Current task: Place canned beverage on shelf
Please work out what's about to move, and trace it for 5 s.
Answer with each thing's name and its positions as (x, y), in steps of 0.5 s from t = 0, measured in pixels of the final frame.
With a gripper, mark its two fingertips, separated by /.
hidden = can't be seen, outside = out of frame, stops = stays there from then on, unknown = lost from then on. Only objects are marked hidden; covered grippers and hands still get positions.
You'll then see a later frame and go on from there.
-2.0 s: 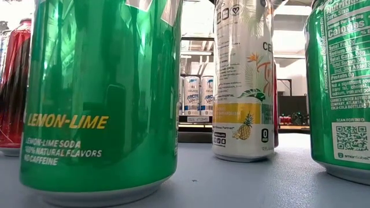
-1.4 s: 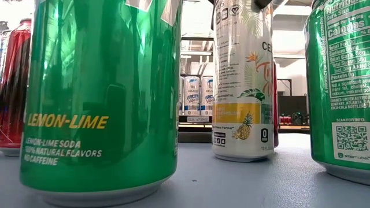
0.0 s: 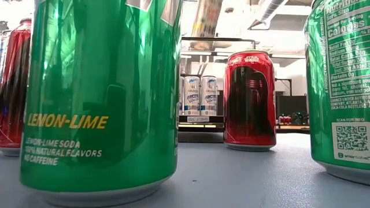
white Celsius Tropical Vibe can: (207, 16) (196, 43) (185, 70) (178, 88) (178, 90) (180, 91) (179, 93) (178, 93) stops
robot's right gripper: outside (185, 43)/(187, 45) (175, 67)/(176, 68) (173, 68)/(174, 70) (172, 68)/(174, 69) (175, 70)/(177, 71) (175, 73)/(175, 74) (173, 74)/(173, 74) (173, 74)/(173, 75) (174, 75)/(175, 75) (175, 75)/(176, 76)

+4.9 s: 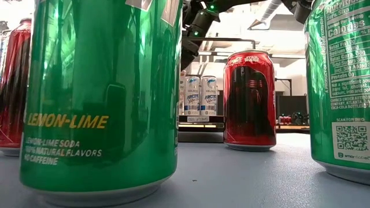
robot's left gripper: outside outside (127, 8)/outside (147, 53)/(156, 45) (156, 75)/(167, 69) (154, 77)/(166, 74) (152, 77)/(164, 75) (151, 78)/(164, 74) (154, 78)/(166, 74) (155, 76)/(167, 72) (151, 78)/(164, 75)
robot's right gripper: (174, 75)/(175, 76) (177, 70)/(178, 70) (188, 40)/(187, 42) outside outside outside outside outside outside outside outside/(227, 3)

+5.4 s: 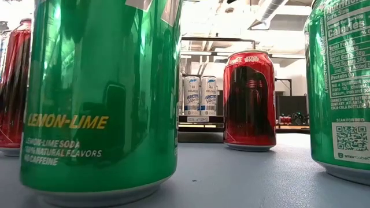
robot's left gripper: (147, 65)/(159, 59) outside outside outside outside outside outside outside outside outside outside
robot's right gripper: outside/(226, 5) outside outside outside outside outside outside outside outside outside outside

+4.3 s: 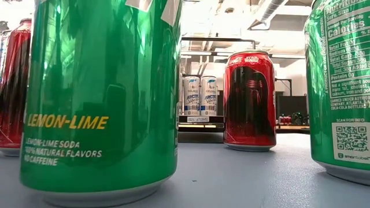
white Celsius Tropical Vibe can: hidden hidden hidden hidden hidden (217, 17) (208, 58) (203, 82) (200, 87) stops
robot's right gripper: outside outside outside outside outside outside/(224, 6) (211, 47)/(212, 50) (202, 71)/(203, 72) (203, 75)/(203, 74) stops

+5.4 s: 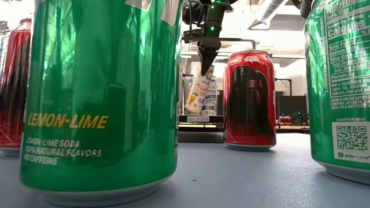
robot's right gripper: (202, 75)/(201, 75) (202, 75)/(201, 75) (204, 75)/(204, 75) (205, 75)/(205, 76) (204, 75)/(203, 75) (203, 74)/(202, 75) (202, 73)/(200, 75) (201, 73)/(200, 74) (198, 72)/(197, 74) (196, 69)/(195, 69) (208, 53)/(206, 54)

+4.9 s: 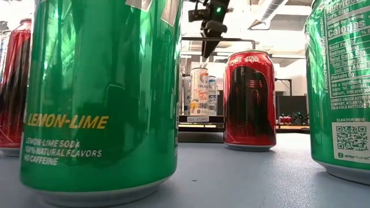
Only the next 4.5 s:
robot's right gripper: (205, 58)/(203, 57) (218, 47)/(217, 54) (238, 75)/(237, 80) (215, 54)/(215, 54) (209, 69)/(209, 69) (200, 80)/(200, 80) (195, 81)/(195, 81) (200, 57)/(200, 57) (237, 46)/(237, 46) (283, 20)/(283, 20)

